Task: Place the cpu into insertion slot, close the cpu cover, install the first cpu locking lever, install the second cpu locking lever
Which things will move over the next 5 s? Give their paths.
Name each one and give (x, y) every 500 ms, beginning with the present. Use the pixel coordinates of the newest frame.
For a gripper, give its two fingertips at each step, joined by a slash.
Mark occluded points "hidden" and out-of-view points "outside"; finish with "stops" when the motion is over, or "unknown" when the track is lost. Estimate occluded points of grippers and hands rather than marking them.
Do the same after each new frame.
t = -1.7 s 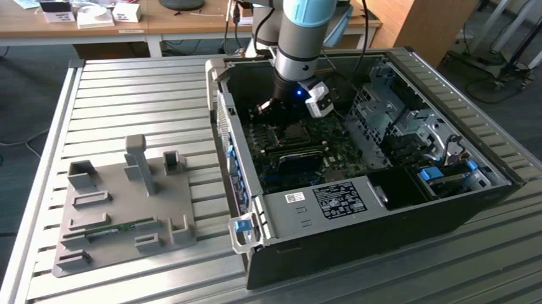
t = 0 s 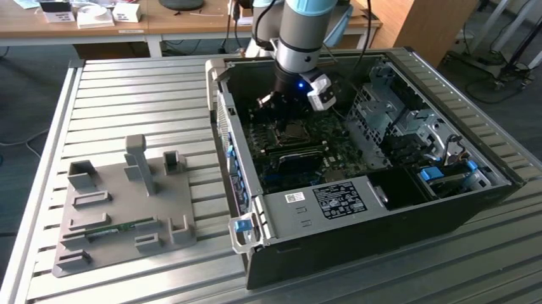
gripper: (283, 127)/(283, 127) (284, 124)/(283, 124) (284, 124)/(284, 124) (284, 124)/(284, 124) (286, 124)/(286, 124) (289, 123)/(289, 123) (293, 123)/(293, 123) stops

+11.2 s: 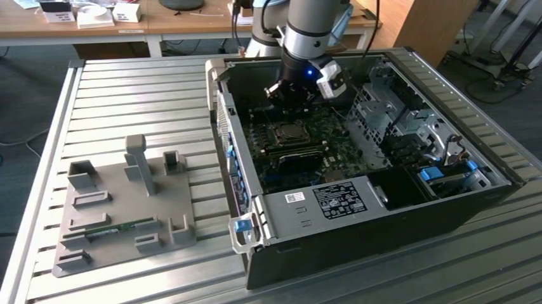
gripper: (291, 118)/(290, 118) (291, 117)/(291, 117) (291, 115)/(291, 115) (291, 115)/(291, 115) (288, 116)/(288, 116) (283, 117)/(283, 117) (279, 117)/(279, 117) (278, 117)/(277, 117) stops

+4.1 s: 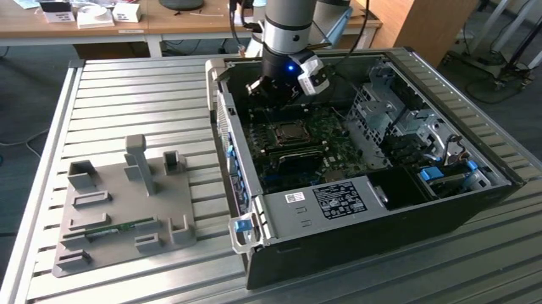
gripper: (276, 117)/(275, 118) (275, 118)/(275, 118) (275, 117)/(275, 117) (275, 116)/(275, 116) (271, 117)/(271, 117) (268, 117)/(267, 117) (265, 115)/(265, 115) (264, 115)/(263, 115) stops

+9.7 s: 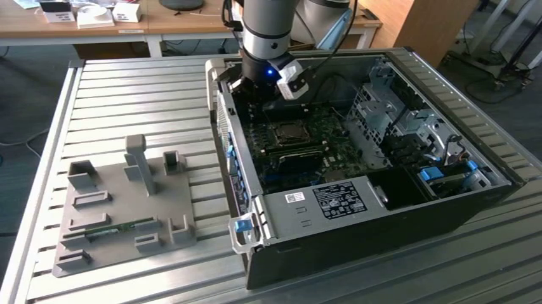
metal cpu locking lever: (267, 117) (267, 117) (267, 116) (268, 115) (269, 115) (272, 114) (275, 114) (279, 114) (283, 114) stops
gripper: (259, 112)/(259, 112) (259, 110)/(258, 110) (259, 110)/(259, 110) (261, 109)/(261, 109) (264, 109)/(264, 109) (268, 108)/(268, 108) (273, 107)/(273, 107) stops

